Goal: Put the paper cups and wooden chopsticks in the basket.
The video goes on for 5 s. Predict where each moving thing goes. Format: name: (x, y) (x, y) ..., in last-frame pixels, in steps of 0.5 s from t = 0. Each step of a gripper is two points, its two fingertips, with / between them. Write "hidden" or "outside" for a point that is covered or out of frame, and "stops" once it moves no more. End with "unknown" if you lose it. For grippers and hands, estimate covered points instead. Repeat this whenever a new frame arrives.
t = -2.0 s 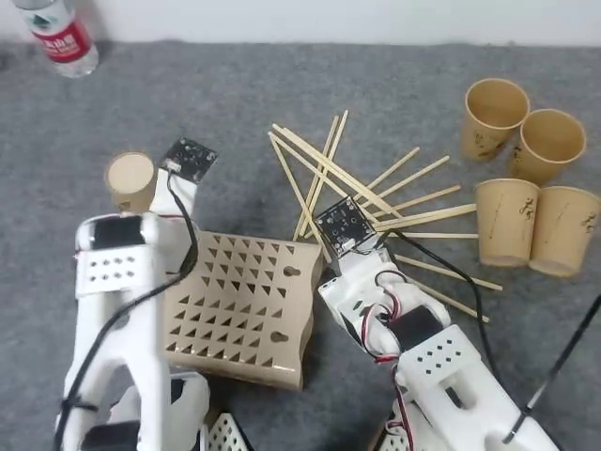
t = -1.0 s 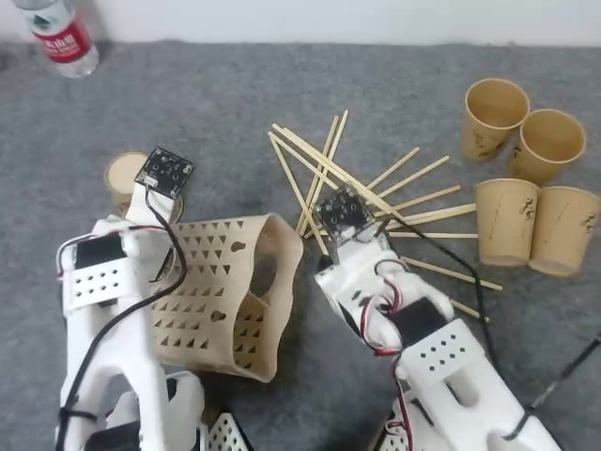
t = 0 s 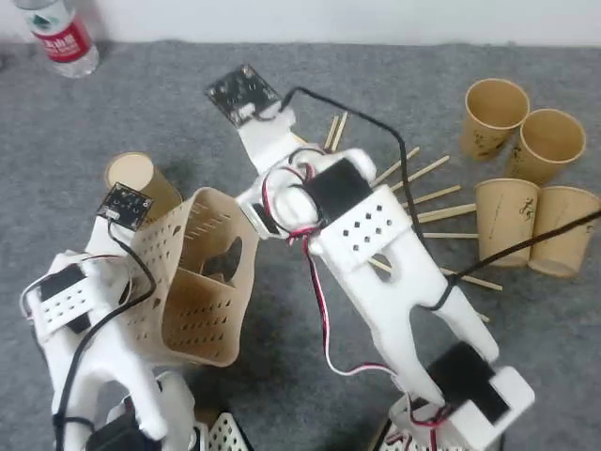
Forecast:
beige plastic basket: (186, 282) (184, 283) (182, 284) (188, 290) (188, 290) (190, 287) (191, 284) (197, 278) (201, 269) (205, 253) (208, 244)
left gripper: (145, 295)/(129, 286) (144, 296)/(128, 286) (143, 297)/(127, 287) (146, 299)/(130, 289) (146, 299)/(130, 289) (139, 291)/(121, 283) (112, 242)/(96, 253) (117, 211)/(106, 225) (125, 212)/(120, 224) (111, 226)/(107, 238) (97, 234)/(94, 245)
right gripper: (246, 209)/(267, 192) (238, 212)/(259, 194) (230, 215)/(251, 197) (206, 244)/(228, 227) (208, 249)/(224, 237) (217, 239)/(228, 231) (226, 237)/(234, 230) (238, 220)/(247, 214) (245, 211)/(254, 205) (254, 191)/(269, 182) (293, 164)/(317, 151)

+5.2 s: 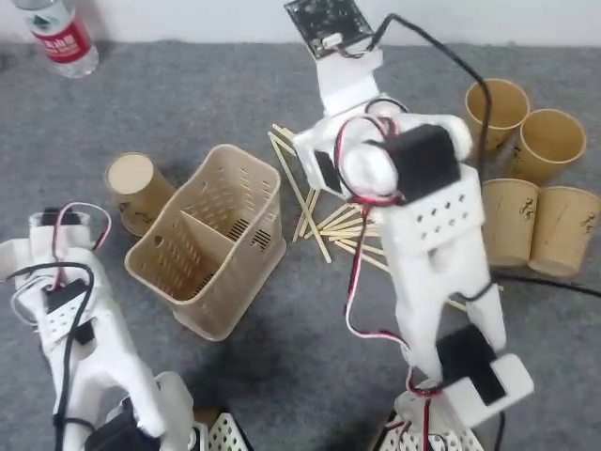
brown paper cup: (144, 195) (144, 195) (144, 195) (144, 195) (143, 194) (142, 194) (138, 192) (121, 184) (94, 134) (114, 96) (210, 96)
left gripper: (96, 235)/(92, 246) (61, 221)/(52, 230) (108, 179)/(80, 187) (142, 156)/(95, 169) (158, 153)/(100, 172) (162, 161)/(106, 180) (161, 166)/(108, 184) (144, 159)/(94, 177) (109, 110)/(64, 135) (123, 68)/(82, 102) (220, 58)/(180, 99)
right gripper: (315, 155)/(344, 141) (406, 174)/(436, 169) (396, 204)/(424, 199) (385, 217)/(413, 212) (376, 220)/(404, 214) (373, 224)/(401, 218) stops

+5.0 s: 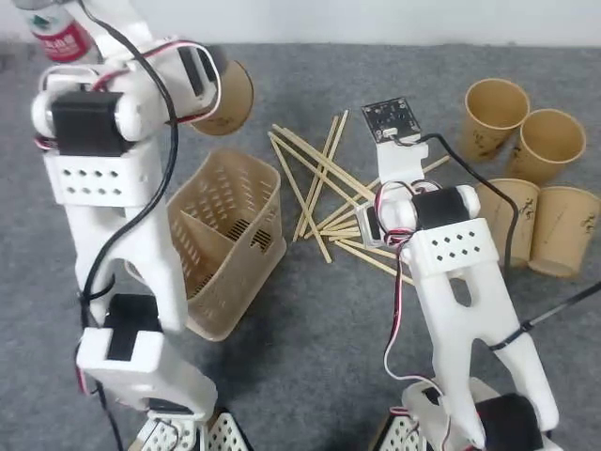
brown paper cup: (210, 96) (225, 64) (230, 39) (217, 125) (231, 212) (248, 264) (217, 338) (193, 364) (196, 363) stops
left gripper: (220, 58)/(180, 99) (229, 26)/(183, 42) (232, 0)/(193, 9) (225, 105)/(168, 115) (238, 209)/(173, 205) (246, 275)/(182, 257) (207, 372)/(156, 325) (180, 410)/(137, 351) (184, 408)/(139, 351) (184, 408)/(139, 351) (186, 403)/(141, 347)
right gripper: (370, 227)/(398, 221) (370, 227)/(398, 221) (372, 227)/(400, 221) (379, 230)/(409, 224) (377, 230)/(408, 224) (374, 229)/(405, 219) (364, 226)/(399, 209) (316, 247)/(364, 195) (316, 318)/(352, 231) (288, 412)/(298, 298) (277, 410)/(282, 303)

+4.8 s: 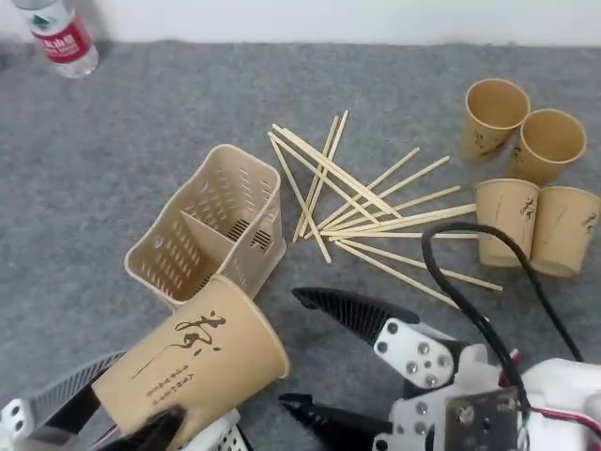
brown paper cup: (196, 363) (200, 353) (233, 367) (216, 319) (214, 317) (279, 199) (322, 141) (288, 140) (238, 149) (229, 167) (230, 188)
left gripper: (184, 408)/(139, 351) (189, 396)/(143, 340) (212, 427)/(174, 346) (216, 376)/(164, 307) (253, 398)/(166, 317) (276, 352)/(181, 299) (211, 271)/(111, 285) (150, 253)/(85, 269) (95, 251)/(77, 252) (89, 249)/(80, 246) (94, 247)/(85, 244)
right gripper: (279, 398)/(292, 291) (273, 428)/(268, 319) (282, 415)/(286, 378) (272, 347)/(276, 310) (260, 349)/(274, 314) (278, 256)/(292, 240) (281, 179)/(291, 167) (244, 170)/(252, 159) (197, 176)/(206, 166) (189, 180)/(210, 149) (191, 184)/(227, 126)

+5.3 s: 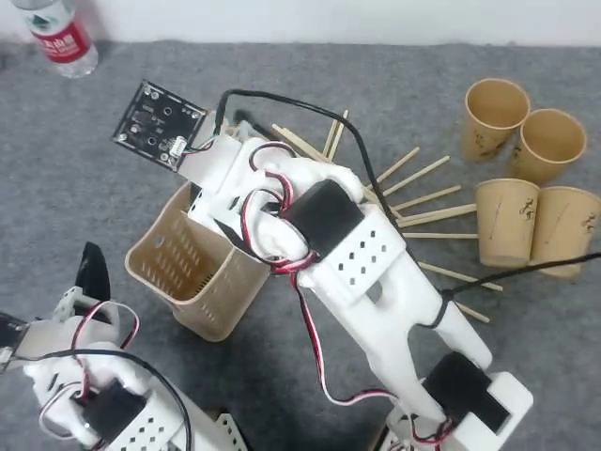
brown paper cup: (547, 148) (547, 148) (547, 148) (547, 148) (547, 148) (558, 139) (578, 124) (534, 111) (396, 101) (244, 167) (244, 169)
left gripper: (97, 245)/(88, 242) (104, 244)/(96, 241) (110, 241)/(101, 239) (119, 242)/(112, 239) (129, 243)/(122, 239) stops
right gripper: (193, 186)/(237, 113) (205, 188)/(246, 122) (443, 174)/(474, 127) (475, 166)/(506, 131) (506, 159)/(537, 135) (530, 147)/(555, 130) (550, 131)/(564, 121) (503, 131)/(511, 122) (355, 152)/(366, 142) (210, 195)/(219, 184) (208, 190)/(217, 179)

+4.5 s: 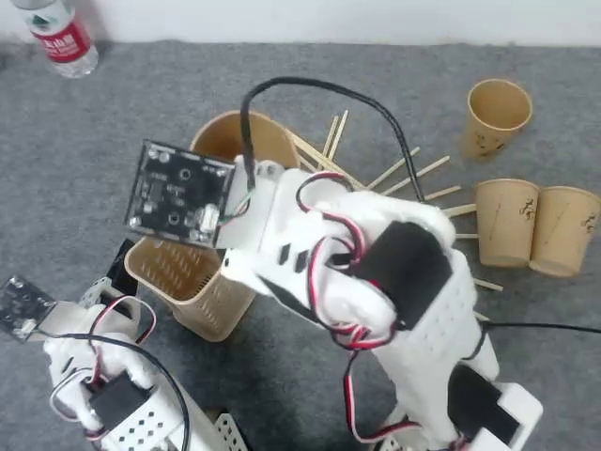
brown paper cup: (244, 167) (244, 169) (234, 169) (226, 187) stops
brown paper cup: (495, 119) (495, 119) (495, 119) (495, 119) (495, 119) (495, 119) (495, 119) (495, 119) (493, 120) (511, 89) (537, 42)
right gripper: (210, 195)/(219, 184) (208, 190)/(217, 179) (201, 179)/(209, 169) (195, 193)/(237, 142) (383, 127)/(394, 83) (516, 89)/(549, 66) (495, 104)/(525, 84) (473, 118)/(502, 102) (464, 123)/(480, 113) (482, 91)/(490, 85) (504, 47)/(512, 41)

